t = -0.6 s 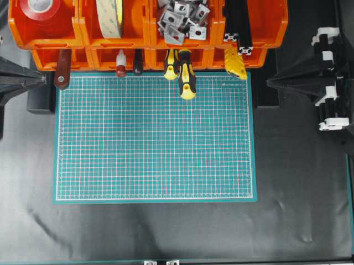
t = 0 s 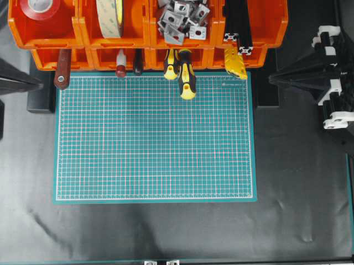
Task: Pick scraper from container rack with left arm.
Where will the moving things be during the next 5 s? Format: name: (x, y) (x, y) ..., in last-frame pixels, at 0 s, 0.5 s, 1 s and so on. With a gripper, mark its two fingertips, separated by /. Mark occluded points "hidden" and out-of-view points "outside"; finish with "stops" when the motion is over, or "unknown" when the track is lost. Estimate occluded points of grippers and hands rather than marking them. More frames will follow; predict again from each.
scraper with wooden handle: (65, 44) (65, 44) (65, 44) (65, 44) (65, 44) (63, 46) (57, 53) (50, 60) (84, 96) (147, 143) (160, 149)
robot's left gripper: (38, 80)/(37, 84) (32, 60)/(32, 65) (45, 86)/(46, 90) (54, 96)/(54, 100) (58, 65)/(67, 106) (58, 54)/(68, 94) (61, 72)/(65, 90) (36, 81)/(39, 94) (48, 142)/(49, 154) (139, 166)/(136, 178) (159, 140)/(155, 151)
robot's right gripper: (272, 77)/(271, 71) (272, 76)/(271, 70) (273, 76)/(272, 70) (273, 76)/(272, 70) (273, 80)/(272, 74) (272, 81)/(272, 75) (274, 80)/(273, 74) (279, 78)/(278, 72) (298, 73)/(296, 67) stops

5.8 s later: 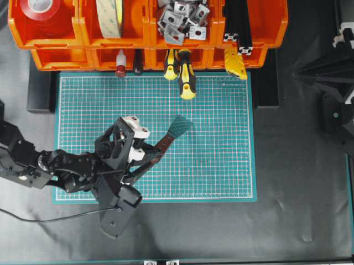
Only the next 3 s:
scraper with wooden handle: (162, 144) (158, 143) (152, 144) (149, 144) stops
robot's left gripper: (161, 153)/(157, 162) (146, 139)/(137, 175) (123, 143)/(123, 182) (108, 141)/(109, 182) (64, 108)/(63, 156) outside outside

